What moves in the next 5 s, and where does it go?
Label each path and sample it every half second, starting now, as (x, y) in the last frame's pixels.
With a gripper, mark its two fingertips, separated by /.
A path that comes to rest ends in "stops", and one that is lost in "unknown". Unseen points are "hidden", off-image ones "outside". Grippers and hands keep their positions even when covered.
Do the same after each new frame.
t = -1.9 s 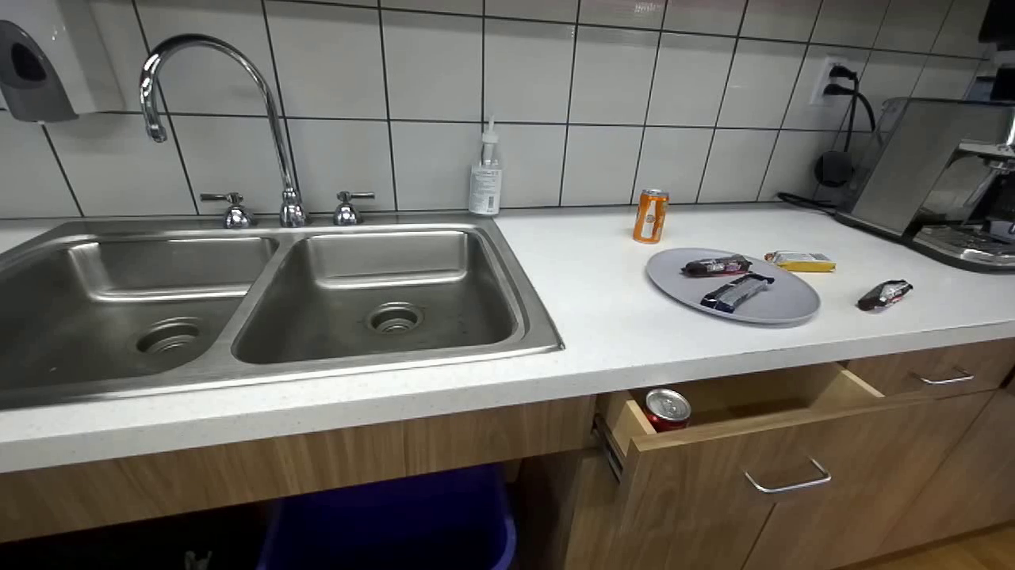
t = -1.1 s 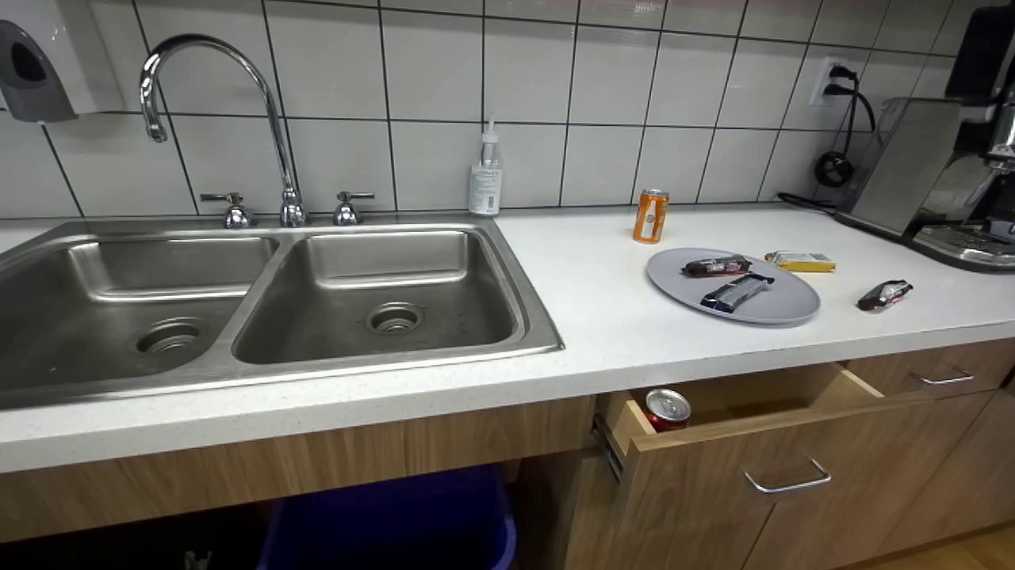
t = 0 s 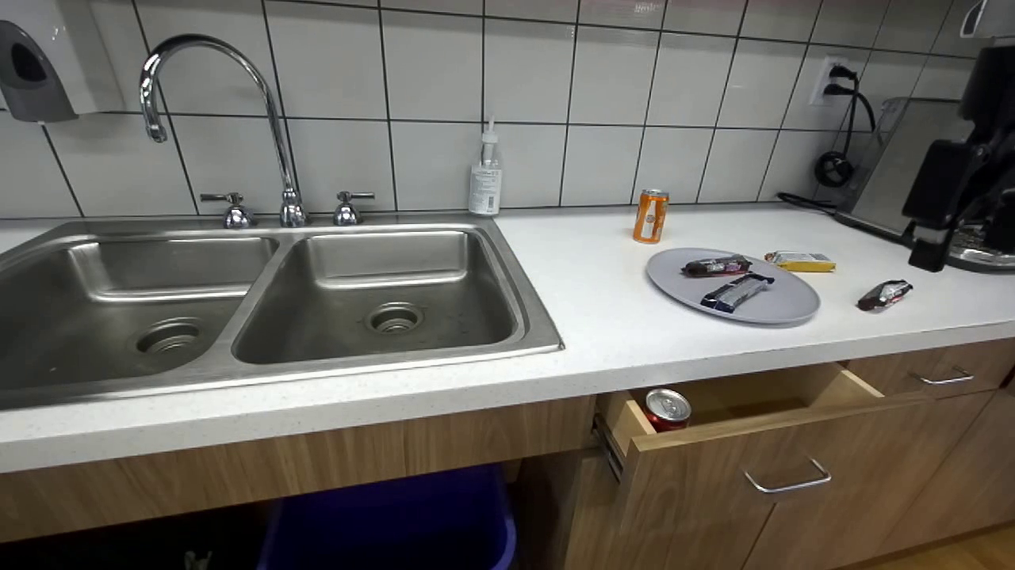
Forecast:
wooden drawer: (749, 437) (749, 437) (749, 437) (749, 437) (749, 437) (749, 437) (749, 437) (749, 437) (749, 438) (755, 444) (764, 454)
red soda can: (665, 415) (665, 415) (665, 415) (665, 415) (665, 415) (665, 415) (665, 415) (665, 415) (665, 416) (673, 425) (685, 442)
gripper: (990, 248)/(928, 268) (961, 280)/(899, 299) (927, 311)/(866, 329) (908, 342)/(847, 360) (885, 365)/(827, 385) (854, 376)/(795, 394) (828, 382)/(769, 397) (806, 388)/(748, 403) (794, 397)/(738, 412) (800, 408)/(743, 423) (831, 431)/(772, 448)

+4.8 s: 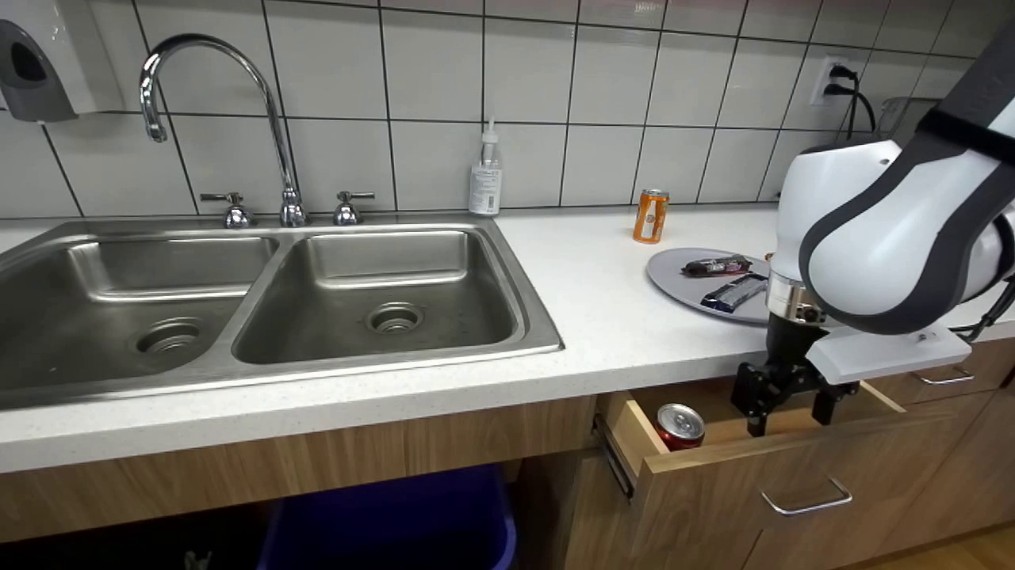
wooden drawer: (758, 448) (773, 463) (788, 473) stops
red soda can: (677, 431) (698, 460) (726, 497) stops
gripper: (815, 420)/(757, 436) (858, 446)/(796, 463) (903, 476)/(836, 496) (921, 472)/(851, 491) (919, 413)/(847, 429) (915, 347)/(841, 357) (889, 301)/(818, 308) (880, 279)/(810, 286) (880, 281)/(810, 288) (855, 279)/(785, 282) (816, 280)/(746, 274)

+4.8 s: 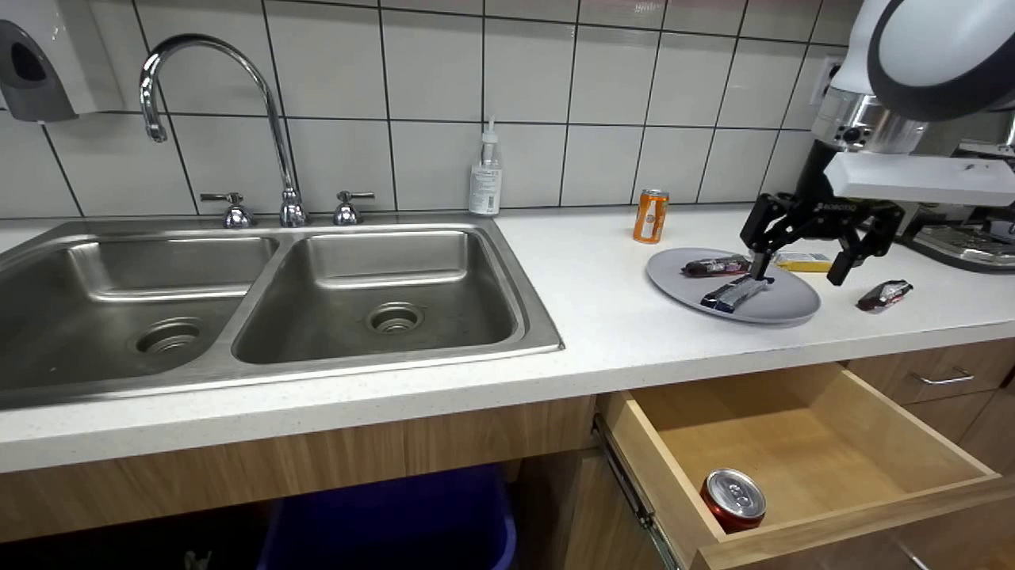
gripper: (829, 280)/(758, 278) (804, 279)/(735, 269) (789, 278)/(724, 266) (774, 280)/(712, 266) (767, 285)/(706, 273) (761, 293)/(701, 281) (759, 295)/(702, 284) (738, 298)/(714, 294) (732, 291)/(713, 287) (740, 281)/(719, 276) (759, 291)/(737, 286)

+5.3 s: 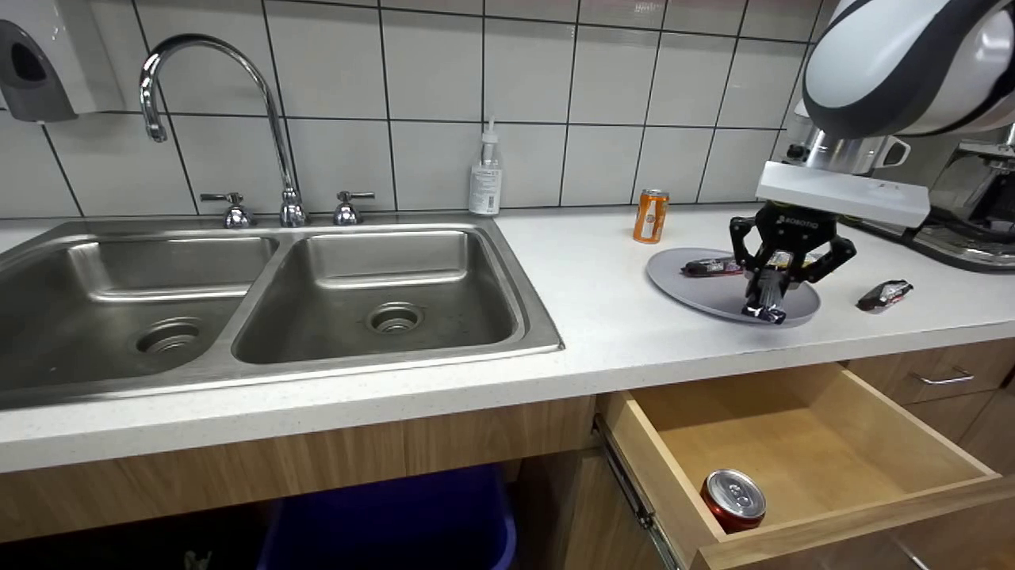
dark blue and silver snack bar: (768, 295) (799, 318) (819, 350) (838, 382) (845, 414) (826, 452) (805, 480) stops
gripper: (774, 301)/(750, 296) (803, 327)/(777, 321) (828, 364)/(799, 357) (849, 393)/(818, 384) (859, 426)/(828, 417) (848, 443)/(818, 435) (858, 442)/(790, 425) (881, 409)/(794, 390) (894, 373)/(806, 360) (890, 332)/(807, 321) (858, 280)/(782, 270)

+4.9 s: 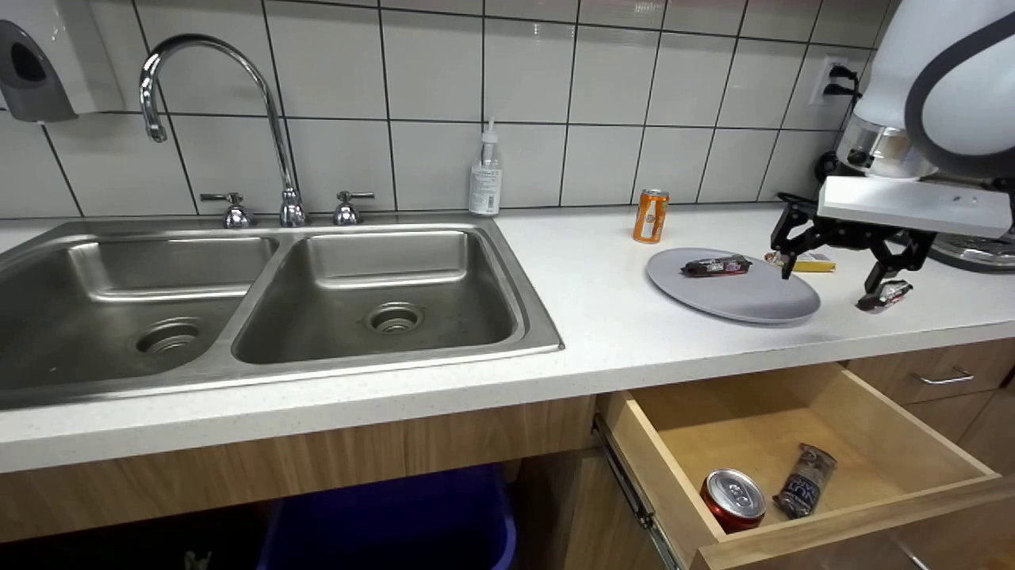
dark brown snack bar: (717, 266) (717, 266) (717, 266) (717, 266) (717, 266) (717, 266) (718, 267) (722, 264) (727, 258) (739, 257) (782, 279)
gripper: (863, 287)/(787, 276) (820, 261)/(753, 251) (778, 259)/(719, 246) (752, 263)/(698, 251) (741, 266)/(690, 254) (743, 271)/(692, 259) (744, 275)/(700, 266) (728, 273)/(714, 270) (727, 266)/(717, 264) (745, 263)/(735, 260) (788, 282)/(776, 280)

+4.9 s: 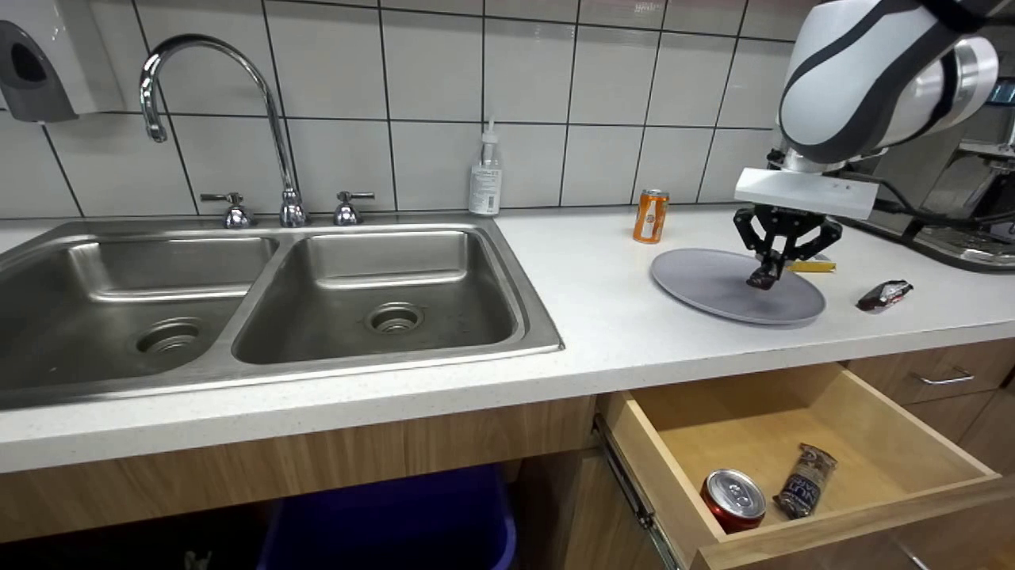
dark brown snack bar: (768, 272) (821, 298) (865, 330) (883, 364) (856, 393) (812, 421) (768, 448) stops
gripper: (775, 276)/(764, 274) (826, 302)/(812, 300) (870, 330)/(855, 328) (887, 360)/(871, 359) (872, 393)/(856, 392) (835, 414)/(820, 412) (847, 423)/(794, 415) (869, 410)/(784, 396) (893, 388)/(805, 372) (915, 359)/(826, 343) (936, 333)/(849, 315)

